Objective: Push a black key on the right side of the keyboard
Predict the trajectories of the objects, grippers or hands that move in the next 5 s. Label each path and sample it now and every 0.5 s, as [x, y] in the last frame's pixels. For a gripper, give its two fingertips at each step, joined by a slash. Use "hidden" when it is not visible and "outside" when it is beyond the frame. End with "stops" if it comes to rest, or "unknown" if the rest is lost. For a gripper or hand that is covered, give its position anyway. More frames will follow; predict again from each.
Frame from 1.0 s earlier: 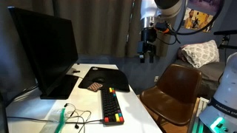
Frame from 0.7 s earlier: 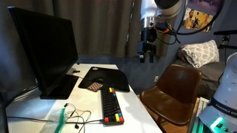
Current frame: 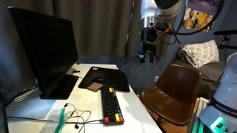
black two-finger robot gripper: [143, 62]/[151, 62] [138, 66]/[144, 65] [125, 70]/[129, 68] [117, 71]/[119, 69] [112, 74]/[113, 72] [108, 77]/[109, 76] [104, 82]/[105, 81] [103, 87]/[104, 86] [102, 89]/[103, 89] [102, 88]/[103, 87] [103, 79]/[104, 78]

